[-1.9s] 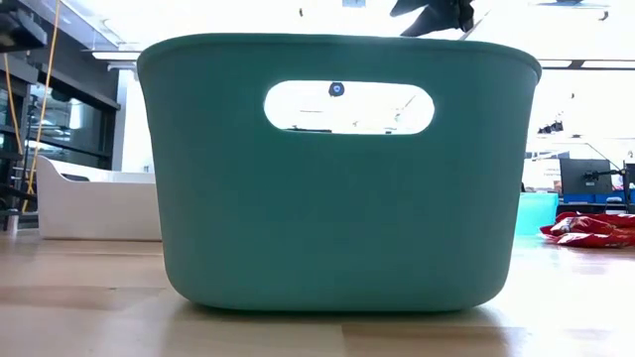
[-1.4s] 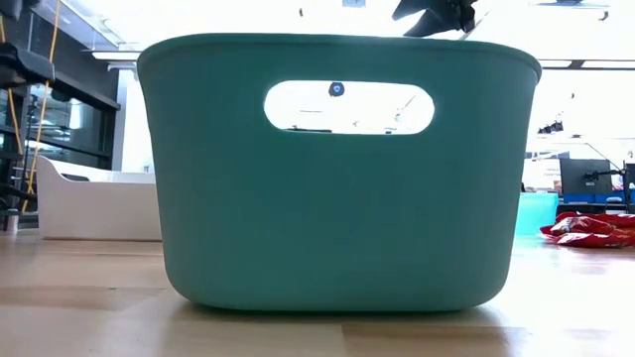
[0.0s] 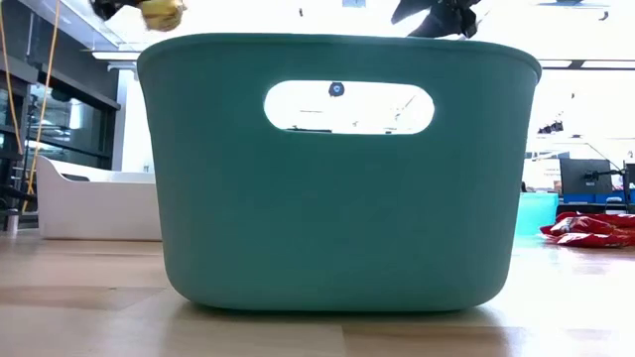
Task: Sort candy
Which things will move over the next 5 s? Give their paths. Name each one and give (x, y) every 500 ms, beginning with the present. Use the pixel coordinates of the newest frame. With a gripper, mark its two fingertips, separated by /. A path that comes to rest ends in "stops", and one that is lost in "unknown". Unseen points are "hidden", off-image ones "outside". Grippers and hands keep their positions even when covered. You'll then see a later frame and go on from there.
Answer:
left gripper: (159, 3)/(167, 0) (184, 107)/(193, 103) (189, 141)/(223, 134) outside outside outside outside outside outside outside (230, 42)/(238, 40)
right gripper: (406, 38)/(391, 23) (399, 36)/(385, 14) (399, 36)/(385, 14) (406, 39)/(391, 23) (414, 42)/(397, 31) (417, 44)/(400, 35) (419, 45)/(403, 35) (420, 45)/(406, 36) stops

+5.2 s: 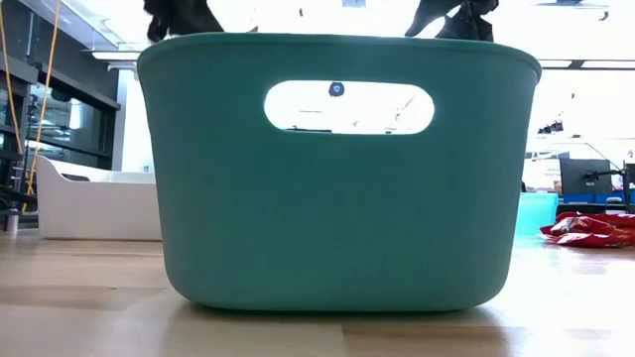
red Skittles packet: (607, 222) (607, 222) (607, 222) (607, 222) (607, 222) (607, 222) (607, 223) (607, 222) (566, 182) (389, 14) (368, 37)
left gripper: (230, 42)/(238, 40) (219, 53)/(236, 46) (208, 65)/(234, 52) (228, 25)/(239, 1) outside (249, 0)/(249, 0) (251, 2)/(251, 0) stops
right gripper: (427, 46)/(405, 36) (427, 46)/(403, 35) (427, 46)/(401, 35) (419, 40)/(394, 27) (426, 55)/(412, 30) (547, 149)/(543, 140) (583, 214)/(612, 207) (598, 228)/(618, 219) (558, 177)/(565, 174) (389, 2)/(393, 0) (355, 14)/(360, 10)

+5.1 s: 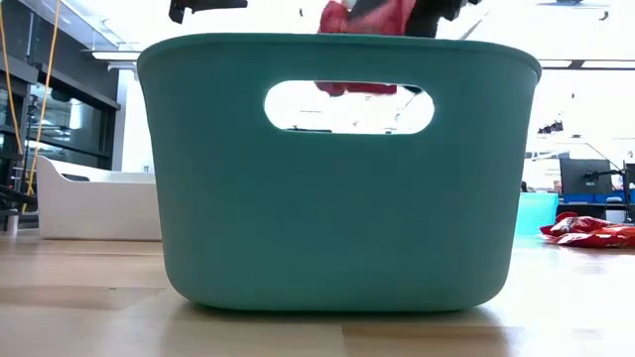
red Skittles packet: hidden hidden hidden hidden hidden hidden hidden hidden hidden (306, 16) (324, 64)
left gripper: (248, 6)/(248, 0) (248, 6)/(248, 0) (248, 6)/(248, 0) (229, 40)/(242, 34) (200, 106)/(232, 102) (190, 199)/(228, 199) (197, 224)/(225, 224) (215, 192)/(223, 192) (247, 93)/(254, 93) (299, 5)/(304, 3) (314, 24)/(321, 5)
right gripper: (348, 17)/(353, 12) (358, 14)/(364, 2) (411, 3)/(418, 0) (443, 28)/(454, 29) (448, 58)/(467, 66) (436, 52)/(450, 59) (434, 52)/(446, 58) (431, 49)/(443, 54) (423, 42)/(432, 45) (411, 36)/(417, 37) (411, 36)/(417, 37)

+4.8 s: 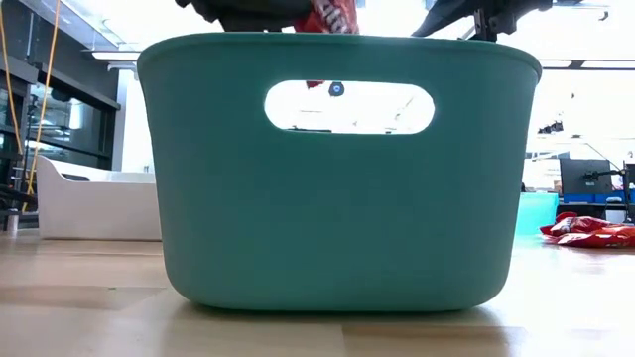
red Skittles packet: (325, 35) (321, 109) hidden hidden hidden hidden hidden hidden hidden hidden hidden
left gripper: (316, 12)/(319, 8) (313, 42)/(322, 0) (286, 9)/(273, 0) outside outside outside outside outside outside outside outside
right gripper: (411, 36)/(417, 37) (411, 36)/(417, 37) (432, 44)/(405, 15) outside outside (422, 42)/(389, 30) (517, 165)/(528, 159) (569, 233)/(596, 229) (568, 238)/(591, 231) (471, 89)/(479, 87) outside

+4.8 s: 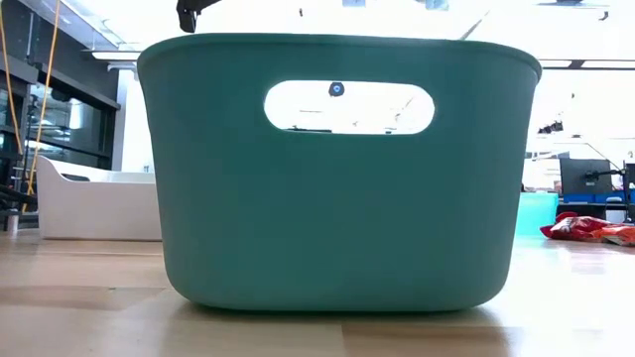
right gripper: outside outside (331, 10)/(342, 0) outside outside outside outside (355, 9)/(359, 4) (359, 18)/(365, 15) stops

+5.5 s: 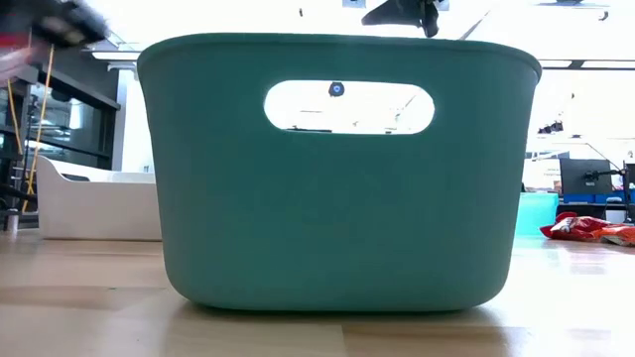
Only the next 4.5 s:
red Skittles packet: (8, 57) (254, 24) (324, 48) (320, 27) (315, 7) (323, 10) (329, 11) (327, 7) hidden hidden
left gripper: (5, 48)/(12, 42) (249, 22)/(254, 17) (323, 35)/(327, 31) (312, 16)/(318, 15) (305, 2)/(311, 0) (314, 8)/(320, 3) (318, 11)/(324, 5) (314, 2)/(320, 1) (309, 9)/(315, 0) (277, 12)/(275, 0)
right gripper: (361, 21)/(367, 19) (361, 19)/(367, 17) outside outside outside outside (335, 11)/(342, 0) (335, 1)/(342, 0) outside (458, 40)/(452, 18)

